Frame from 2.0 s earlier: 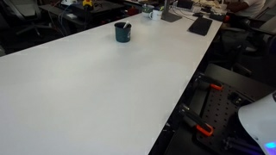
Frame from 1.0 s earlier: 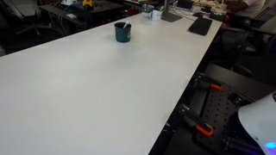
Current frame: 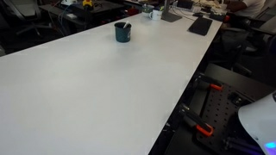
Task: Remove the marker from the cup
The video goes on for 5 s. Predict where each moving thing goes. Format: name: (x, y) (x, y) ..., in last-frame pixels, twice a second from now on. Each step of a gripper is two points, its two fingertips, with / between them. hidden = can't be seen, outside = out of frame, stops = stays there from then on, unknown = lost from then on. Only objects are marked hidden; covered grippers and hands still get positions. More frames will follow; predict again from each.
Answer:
gripper: outside outside outside outside outside (150, 5)/(142, 4) (148, 6)/(139, 5) (148, 6)/(139, 5) (147, 7)/(138, 6) (145, 7)/(136, 7) (138, 5)/(129, 3)

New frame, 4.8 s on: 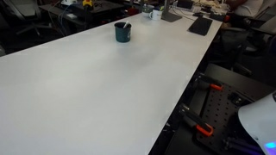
gripper: (141, 6)/(132, 5) (135, 8)/(126, 6) (134, 15)/(126, 13) (134, 20)/(128, 18) (132, 23)/(130, 22) (133, 24)/(131, 23) (135, 23)/(129, 21) (135, 19)/(127, 17) (135, 19)/(127, 17) stops

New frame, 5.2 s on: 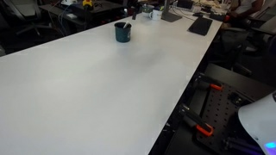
gripper: (133, 19)/(126, 17) (132, 19)/(126, 16) (131, 20)/(125, 16) (129, 21)/(127, 19) (131, 21)/(127, 17) (131, 21)/(127, 16) (131, 24)/(126, 19) (131, 24)/(126, 19) (132, 23)/(126, 19) (131, 25)/(128, 23) (130, 25)/(129, 25)

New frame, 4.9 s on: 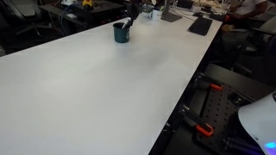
gripper: (130, 25)/(129, 25) (132, 25)/(128, 24) (132, 22)/(126, 19) (130, 20)/(124, 17) (126, 20)/(120, 16) (126, 23)/(120, 18) (127, 24)/(121, 18) (127, 24)/(122, 20) (126, 24)/(124, 22) stops

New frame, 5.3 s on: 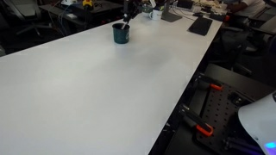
marker with white end: (121, 31) (121, 23) (121, 16) (122, 10) (126, 13) (130, 17) (132, 27) (132, 29) (130, 33) (130, 36) (130, 36)
gripper: (126, 23)/(125, 22) (126, 19)/(125, 17) (126, 11)/(125, 10) outside outside (134, 11)/(132, 10) (136, 18)/(135, 17) (138, 23)/(137, 22) (139, 27)/(137, 25) (142, 29)/(135, 23) (141, 26)/(134, 20)

